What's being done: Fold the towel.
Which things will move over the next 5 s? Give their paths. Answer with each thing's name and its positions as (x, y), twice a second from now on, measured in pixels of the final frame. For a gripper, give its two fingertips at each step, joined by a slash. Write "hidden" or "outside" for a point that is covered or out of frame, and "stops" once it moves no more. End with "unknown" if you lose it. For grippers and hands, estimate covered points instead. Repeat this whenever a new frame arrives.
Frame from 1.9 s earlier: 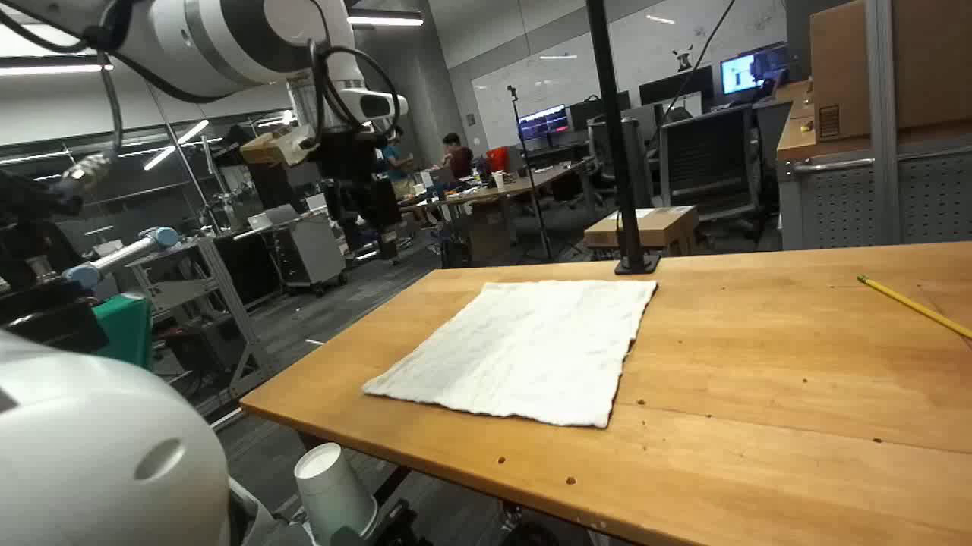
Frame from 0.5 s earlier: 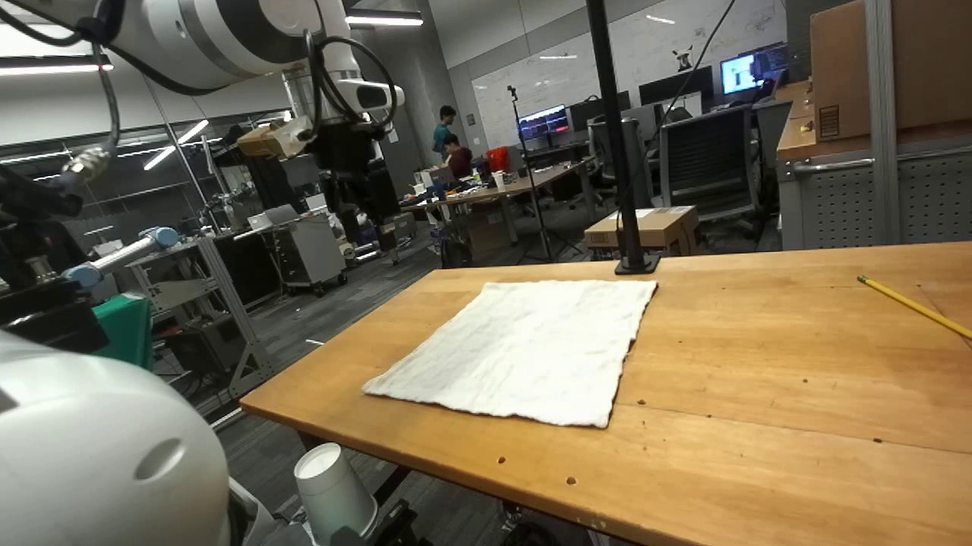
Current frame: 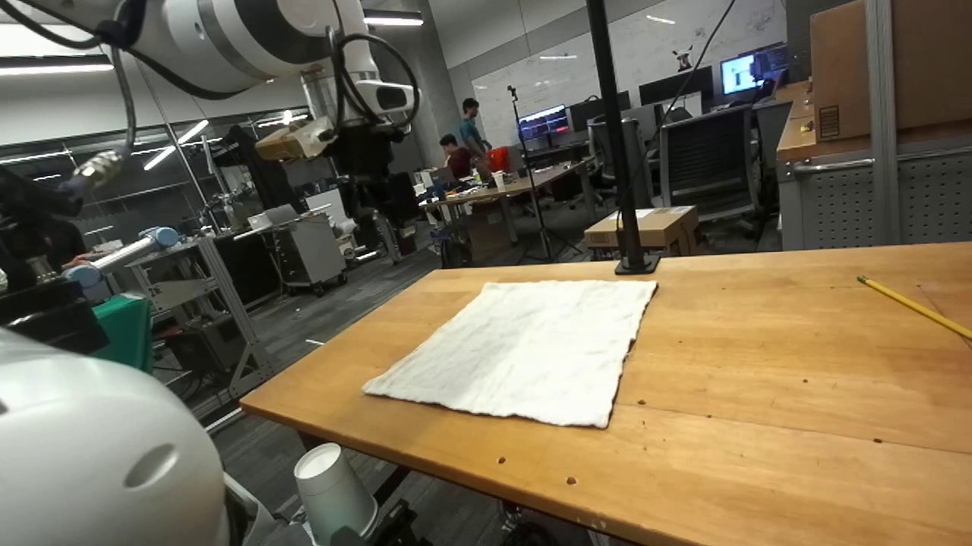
gripper: (411, 252)/(377, 247) (469, 250)/(426, 247) (509, 257)/(456, 255) (549, 287)/(489, 282) (571, 315)/(506, 312) (607, 336)/(534, 332) (605, 380)/(529, 371) (605, 392)/(530, 384) (604, 390)/(533, 387) (608, 411)/(538, 404) (591, 415)/(552, 411)

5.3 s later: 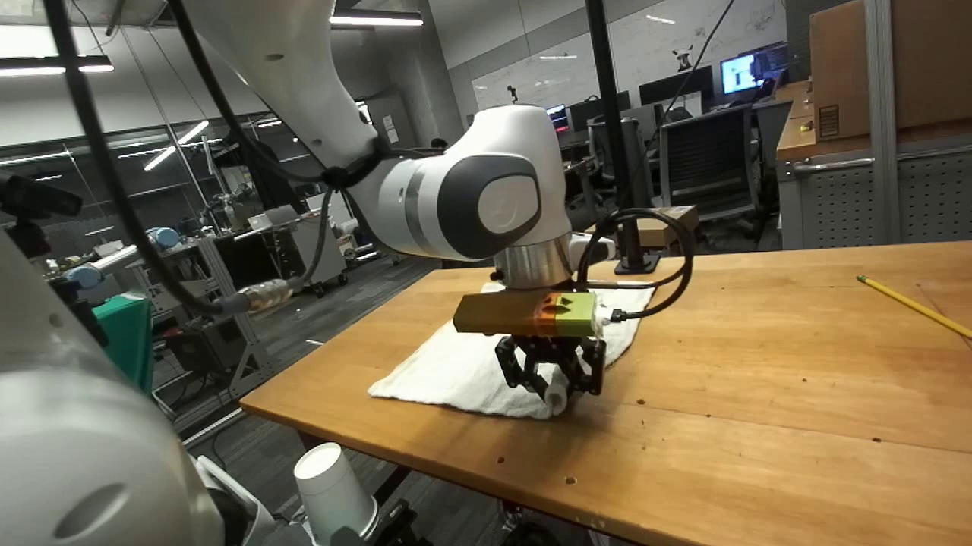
white towel: (519, 346) (506, 340) (494, 332) (485, 325) stops
gripper: (564, 412)/(553, 411) (518, 388)/(510, 388) (474, 333)/(468, 333) (448, 297)/(442, 297) (430, 284)/(424, 284) (435, 277)/(430, 276) (440, 274)/(435, 273) (433, 278)/(428, 278) (456, 283)/(442, 282) (477, 283)/(440, 279) (482, 275)/(442, 273)

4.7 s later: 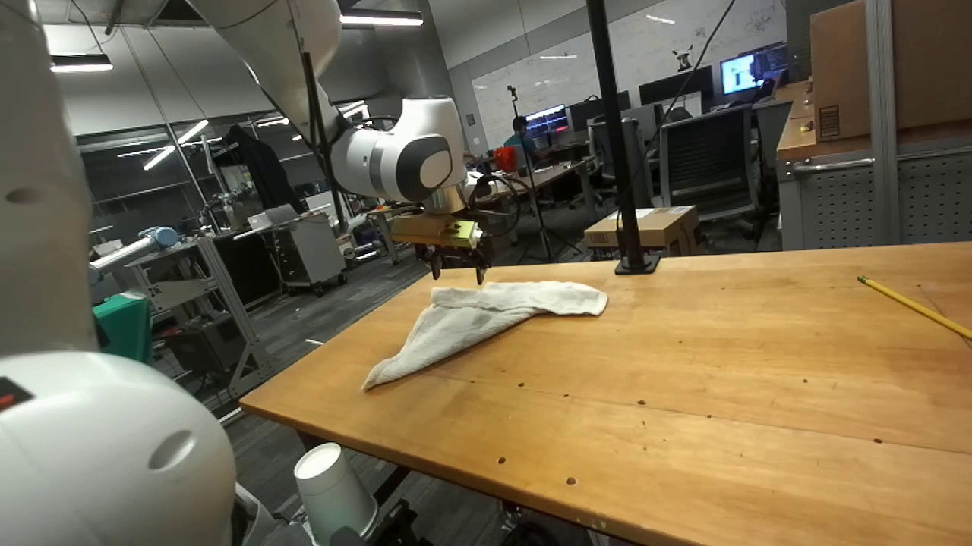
gripper: (478, 282)/(438, 278) (489, 269)/(449, 268) (513, 262)/(471, 263) (535, 271)/(493, 272) (575, 267)/(532, 270) (590, 284)/(547, 286) (586, 299)/(549, 299) (572, 303)/(559, 302) (559, 292)/(555, 292) (516, 252)/(513, 252) (481, 234)/(478, 235)

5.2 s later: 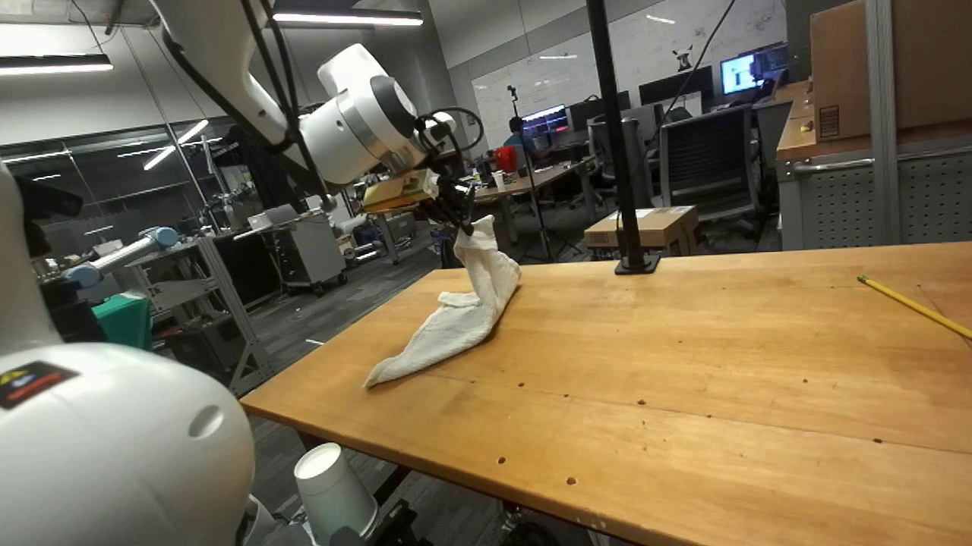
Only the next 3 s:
white towel: (463, 308) (451, 318) (438, 328) (427, 337) stops
gripper: (468, 232)/(465, 233) (440, 235)/(437, 235) (400, 251)/(397, 251) (395, 271)/(382, 273) (402, 275)/(369, 280) (414, 269)/(378, 273) (426, 257)/(391, 260)

